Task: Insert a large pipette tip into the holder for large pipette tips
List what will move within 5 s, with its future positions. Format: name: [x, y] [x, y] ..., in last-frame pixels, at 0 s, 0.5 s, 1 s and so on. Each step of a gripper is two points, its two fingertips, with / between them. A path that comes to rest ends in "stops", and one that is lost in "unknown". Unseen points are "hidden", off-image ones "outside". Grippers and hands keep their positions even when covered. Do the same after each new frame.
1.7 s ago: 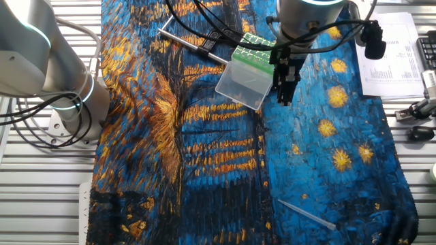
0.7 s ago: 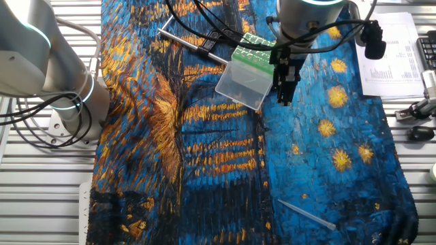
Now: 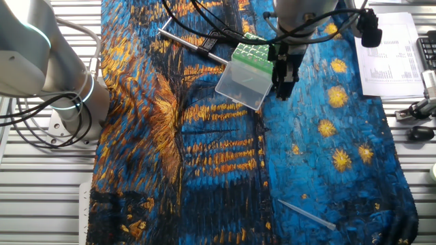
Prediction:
gripper: [276, 72]/[279, 98] [278, 81]/[278, 91] [277, 86]/[277, 86] [277, 85]/[277, 85] [277, 85]/[277, 85] [277, 86]/[277, 86] [279, 91]/[279, 91] [283, 105]/[283, 105] [293, 124]/[293, 124] [301, 140]/[301, 140] [305, 148]/[305, 148]

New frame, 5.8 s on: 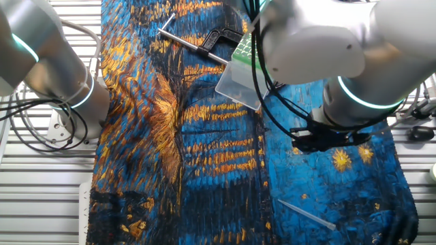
gripper: [306, 151]/[306, 151] [306, 151]/[306, 151] [307, 152]/[307, 152] [308, 160]/[308, 160] [307, 179]/[307, 179] [310, 194]/[310, 194] [311, 198]/[311, 198] [310, 203]/[314, 197] [314, 213]/[317, 205] [315, 222]/[319, 215] [316, 222]/[320, 215]

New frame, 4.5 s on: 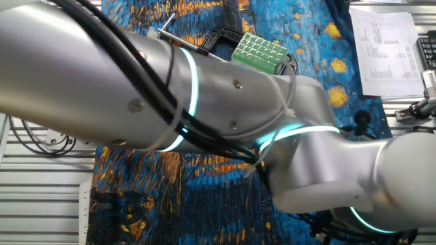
gripper: [315, 222]/[319, 215] [316, 222]/[320, 215] [324, 224]/[327, 217] [322, 226]/[325, 219] [321, 226]/[324, 219] stops

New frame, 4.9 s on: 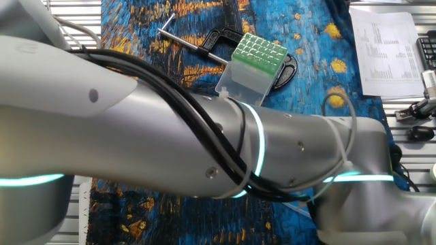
large clear pipette tip: [308, 214] [308, 214] hidden hidden hidden hidden [325, 203] [321, 191] [318, 177] [316, 155] [312, 135]
gripper: [319, 224]/[323, 217] [318, 224]/[321, 217] [317, 224]/[320, 218] [317, 225]/[321, 218] [319, 222]/[320, 220] [324, 217]/[326, 215] [322, 199]/[325, 197] [322, 188]/[325, 187] [322, 188]/[325, 187] [322, 170]/[325, 169] [313, 138]/[316, 137]

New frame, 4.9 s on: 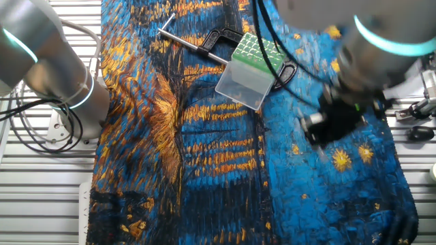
large clear pipette tip: [312, 137] [311, 129] [310, 119] [305, 100] [299, 80] [292, 71] [287, 62] [287, 60] [285, 61] [284, 59] [281, 61]
gripper: [317, 151]/[320, 150] [312, 131]/[315, 131] [312, 132]/[315, 131] [306, 108]/[309, 108] [299, 90]/[302, 90] [291, 79]/[294, 79] [285, 67]/[289, 67] [285, 64]/[288, 64] [284, 65]/[288, 65] [282, 62]/[285, 62] [279, 64]/[283, 64]

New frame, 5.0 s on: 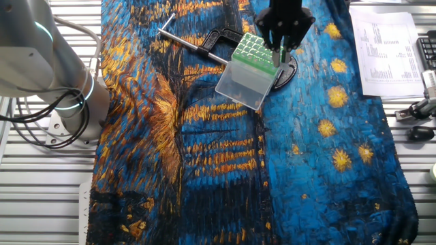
gripper: [278, 65]/[282, 65] [278, 63]/[281, 63] [276, 63]/[279, 63] [275, 61]/[278, 61] [274, 59]/[277, 59] stops

